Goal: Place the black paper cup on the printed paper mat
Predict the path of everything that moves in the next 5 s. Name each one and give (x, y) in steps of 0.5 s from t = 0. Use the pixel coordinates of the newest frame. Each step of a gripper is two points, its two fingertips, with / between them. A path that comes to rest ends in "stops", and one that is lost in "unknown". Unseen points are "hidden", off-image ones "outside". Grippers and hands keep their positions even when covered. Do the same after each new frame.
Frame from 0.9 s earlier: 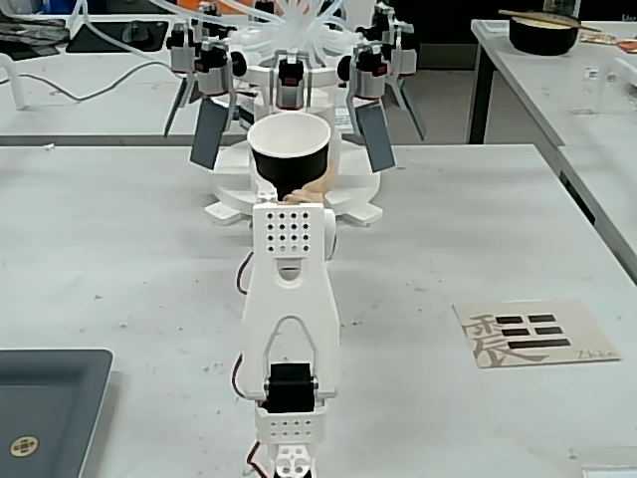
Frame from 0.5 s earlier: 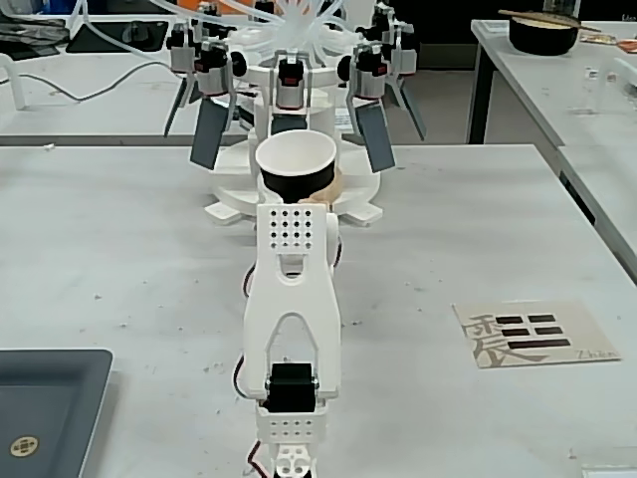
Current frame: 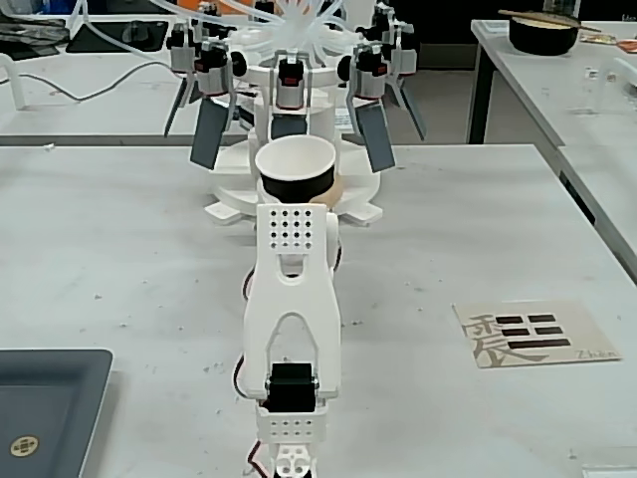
black paper cup: (296, 182) (298, 180) (298, 203) (303, 215) (329, 237) (394, 254) (461, 259) (509, 253) (526, 262) (543, 271) (543, 275)
gripper: (306, 187)/(300, 188) (306, 186)/(299, 186) (305, 210)/(297, 210) (310, 220)/(301, 219) (337, 241)/(329, 240) (404, 260)/(396, 257) (471, 261)/(463, 258) (525, 251)/(518, 247) (543, 262)/(536, 258) (547, 268)/(540, 265) (546, 281)/(539, 277)

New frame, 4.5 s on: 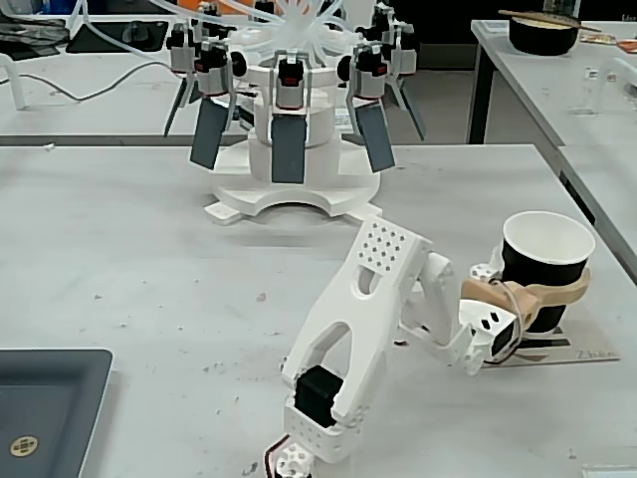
gripper: (547, 268)/(540, 265) (546, 281)/(539, 277) (556, 285)/(529, 269) (563, 301)/(506, 264) (544, 294)/(486, 256) (492, 257)/(436, 230) (424, 230)/(365, 213) (366, 223)/(306, 217) (323, 185)/(272, 185) (315, 164)/(279, 164) (309, 161)/(282, 160)

